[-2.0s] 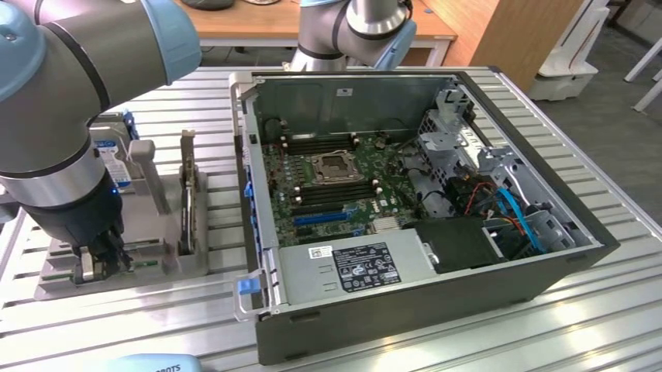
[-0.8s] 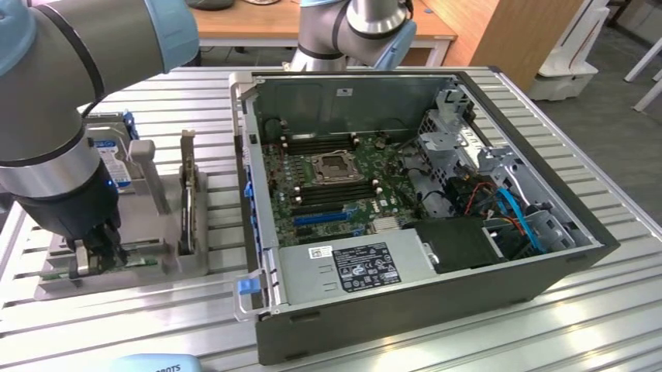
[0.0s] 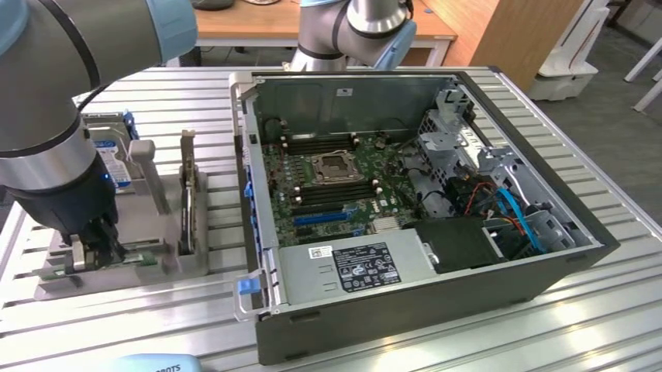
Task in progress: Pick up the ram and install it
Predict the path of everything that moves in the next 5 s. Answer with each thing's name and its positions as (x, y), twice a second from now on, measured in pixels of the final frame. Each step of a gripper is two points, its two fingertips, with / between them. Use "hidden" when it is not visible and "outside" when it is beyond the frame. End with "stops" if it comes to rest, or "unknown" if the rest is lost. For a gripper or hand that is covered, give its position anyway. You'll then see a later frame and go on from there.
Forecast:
green RAM stick: (95, 266) (93, 263) (91, 259) (88, 256) (86, 254) (84, 251) (82, 249) (81, 246) (79, 243) (76, 238) (73, 233)
black two-finger gripper: (106, 262)/(107, 256) (104, 260)/(105, 253) (102, 256)/(103, 250) (100, 253)/(101, 247) (98, 250)/(99, 244) (97, 247)/(98, 241) (96, 245)/(97, 239) (94, 242)/(95, 236) (93, 239)/(94, 232) (91, 234)/(92, 228) (89, 229)/(91, 223)

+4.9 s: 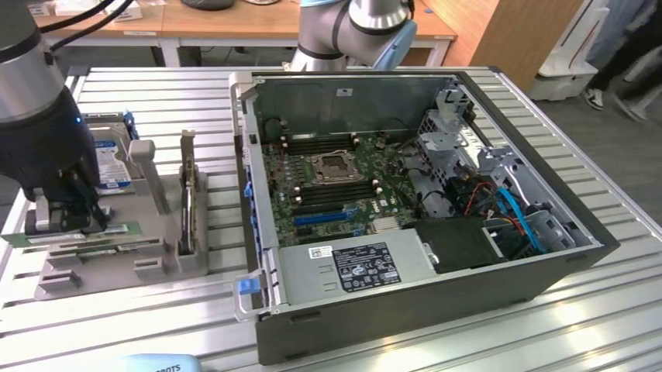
green RAM stick: (73, 235) (70, 229) (65, 223) (62, 216) (57, 210) (53, 203) (49, 196) (45, 190) (40, 183) stops
black two-finger gripper: (90, 230)/(91, 224) (87, 225)/(88, 218) (84, 219)/(85, 213) (80, 212)/(81, 206) (77, 206)/(78, 199) (73, 199)/(74, 193) (69, 192)/(70, 186) (65, 185)/(67, 179) (61, 178)/(63, 172) stops

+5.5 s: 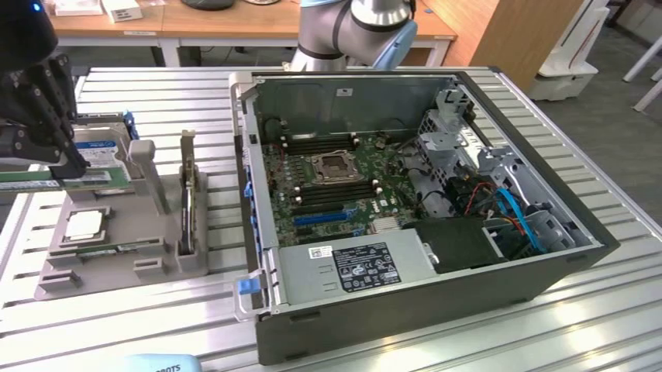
green RAM stick: (49, 182) (62, 180) (77, 179) (92, 177) (108, 176) (125, 174) (141, 173) (157, 172) (172, 170) (187, 169) (201, 168)
black two-finger gripper: (68, 177)/(70, 170) (83, 175)/(84, 169) (99, 173)/(100, 167) (116, 172)/(117, 166) (133, 171)/(134, 165) (148, 170)/(150, 164) (164, 169)/(165, 163) (180, 168)/(181, 161) (194, 166)/(195, 160) (210, 165)/(210, 159) (225, 164)/(225, 158)

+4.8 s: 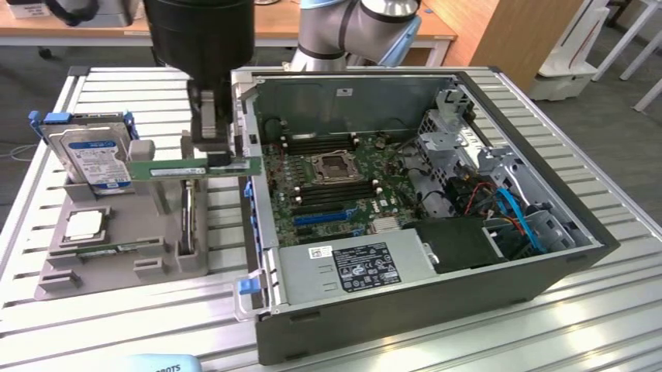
green RAM stick: (195, 168) (209, 167) (223, 166) (237, 165) (251, 164) (265, 163) (278, 162) (291, 160) (305, 159) (318, 158) (333, 157)
black two-finger gripper: (219, 164)/(219, 158) (234, 163)/(234, 157) (248, 162)/(248, 156) (262, 161)/(262, 155) (277, 160)/(277, 153) (291, 158)/(291, 152) (305, 157)/(304, 151) (318, 156)/(318, 150) (332, 155)/(331, 149) (346, 154)/(345, 147) (359, 153)/(358, 147)

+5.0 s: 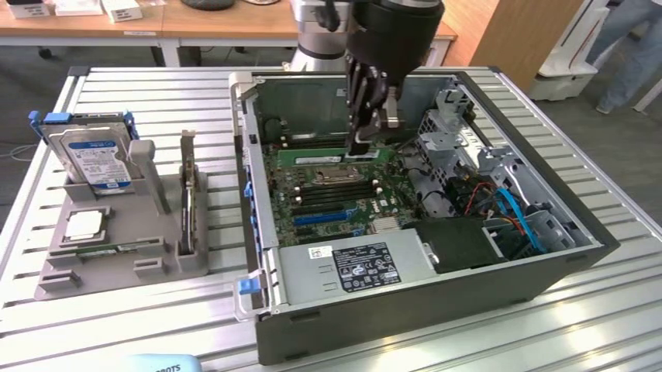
green RAM stick: (333, 157) (349, 156) (361, 156) (370, 155) (374, 155) (373, 153) (370, 148) (366, 142) (363, 135) (360, 129) (358, 124)
black two-finger gripper: (359, 153)/(358, 147) (376, 152)/(375, 146) (389, 152)/(388, 145) (396, 151)/(395, 145) (400, 151)/(399, 145) (399, 149)/(398, 143) (396, 143)/(395, 137) (391, 137)/(390, 131) (387, 130)/(386, 125) (383, 124)/(382, 119) (380, 119)/(379, 114)

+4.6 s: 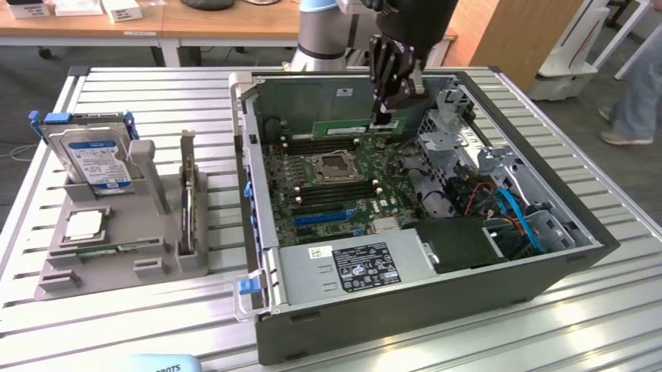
green RAM stick: (360, 128) (357, 123) (355, 120) (354, 119) (353, 122) (353, 126) (352, 127) (351, 129) (351, 132) stops
black two-finger gripper: (383, 123)/(382, 118) (379, 118)/(378, 113) (377, 115)/(376, 109) (375, 113)/(374, 107) (375, 116)/(374, 111) (373, 121)/(372, 116) (373, 122)/(372, 117) (372, 124)/(371, 119) (372, 127)/(371, 121) stops

